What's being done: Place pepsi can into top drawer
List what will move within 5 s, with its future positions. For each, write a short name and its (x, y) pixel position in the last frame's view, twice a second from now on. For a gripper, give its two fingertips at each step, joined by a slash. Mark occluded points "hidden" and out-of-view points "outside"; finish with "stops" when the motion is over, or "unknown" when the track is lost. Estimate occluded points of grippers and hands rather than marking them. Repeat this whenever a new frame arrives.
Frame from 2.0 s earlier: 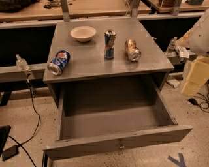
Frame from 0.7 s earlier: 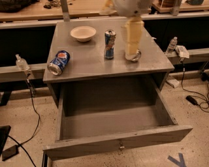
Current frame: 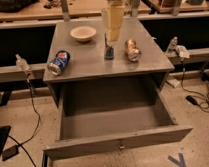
blue Pepsi can: (59, 63) (59, 63) (59, 63) (59, 63) (59, 63) (59, 63) (59, 63) (57, 64) (63, 62) (72, 58) (82, 55)
robot gripper with yellow fingers: (111, 45)/(82, 0) (106, 44)/(71, 2) (99, 50)/(62, 16) (91, 60)/(54, 35) (86, 67)/(48, 48) (80, 68)/(46, 53) (74, 68)/(50, 56) (69, 67)/(51, 57) (74, 66)/(59, 55) (84, 64)/(70, 51) (95, 63)/(81, 48)

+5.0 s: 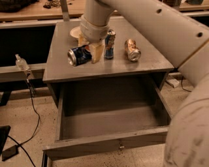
blue Pepsi can: (82, 55) (91, 57) (88, 57) (87, 62) (84, 74) (83, 101) (85, 103) (89, 109) (100, 117) (104, 122) (108, 125)
robot gripper with yellow fingers: (95, 63)/(81, 48) (103, 66)/(89, 50) (100, 66)/(87, 50) (99, 71)/(86, 55) (97, 85)/(84, 66) (97, 111)/(84, 93) (98, 113)/(85, 95) (103, 117)/(90, 101) (111, 125)/(100, 110) (115, 130)/(104, 115) (118, 132)/(108, 117)

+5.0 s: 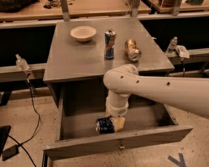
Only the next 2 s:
blue Pepsi can: (108, 125) (112, 123) (114, 125) (115, 127) (114, 125)
robot gripper with yellow fingers: (118, 132)/(108, 117) (121, 130)/(110, 114) (125, 132)/(108, 102) (125, 129)/(110, 102) (124, 120)/(115, 105)

